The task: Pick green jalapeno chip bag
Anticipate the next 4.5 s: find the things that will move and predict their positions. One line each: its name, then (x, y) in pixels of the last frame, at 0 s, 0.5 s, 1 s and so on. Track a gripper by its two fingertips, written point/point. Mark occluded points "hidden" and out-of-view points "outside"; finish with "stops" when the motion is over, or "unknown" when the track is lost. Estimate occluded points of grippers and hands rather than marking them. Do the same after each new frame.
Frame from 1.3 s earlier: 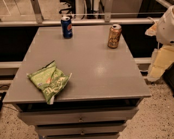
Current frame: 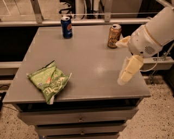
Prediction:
green jalapeno chip bag: (49, 81) (49, 81) (49, 81) (49, 81) (49, 81) (49, 81) (49, 80) (49, 78) (49, 71) (41, 57)
robot gripper: (116, 44)/(120, 83) (99, 48)/(104, 88) (83, 51)/(88, 92) (68, 55)/(72, 97) (55, 58)/(56, 100) (51, 63)/(51, 100) (47, 73)/(47, 94) (47, 77)/(47, 87) (47, 69)/(45, 76) (38, 53)/(36, 60)

